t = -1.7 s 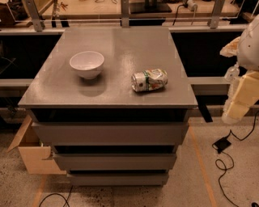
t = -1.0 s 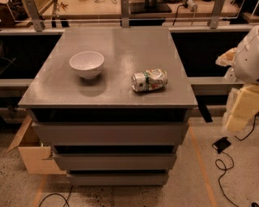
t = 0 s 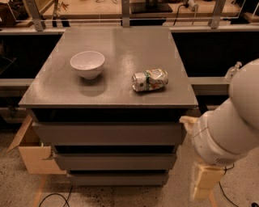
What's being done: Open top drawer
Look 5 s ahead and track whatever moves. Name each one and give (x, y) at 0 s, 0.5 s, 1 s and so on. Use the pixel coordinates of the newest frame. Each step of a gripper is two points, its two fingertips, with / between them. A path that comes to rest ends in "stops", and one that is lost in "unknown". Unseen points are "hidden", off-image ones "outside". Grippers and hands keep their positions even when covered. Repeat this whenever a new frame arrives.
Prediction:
robot gripper: (180, 120)/(195, 199) (176, 127)/(187, 202) (165, 129)/(174, 200) (151, 126)/(158, 192) (144, 121)/(150, 184) (142, 117)/(146, 177) (144, 114)/(147, 170) (146, 113)/(149, 165) (146, 112)/(149, 162) (147, 112)/(149, 160) (148, 112)/(150, 158)

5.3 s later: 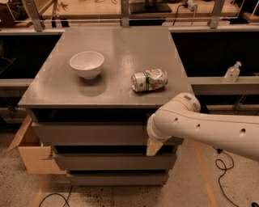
gray top drawer: (110, 129) (109, 133) (108, 141) (108, 145) (108, 145) (108, 146) (108, 145) (108, 143) (108, 143) (108, 149) (107, 151)
robot gripper: (148, 115)/(150, 155) (150, 126)/(149, 151) (150, 144)/(152, 162) (152, 151)/(153, 169) (152, 152)/(153, 169) (152, 152)/(153, 170) (152, 151)/(153, 169) (154, 144)/(154, 167) (156, 148)/(156, 166) (159, 157)/(158, 178) (160, 160)/(159, 182)

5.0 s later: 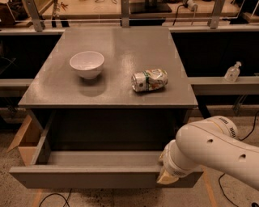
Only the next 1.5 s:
robot gripper: (160, 160)/(159, 182) (160, 160)/(159, 182) (161, 156)/(160, 182) (163, 152)/(161, 181)

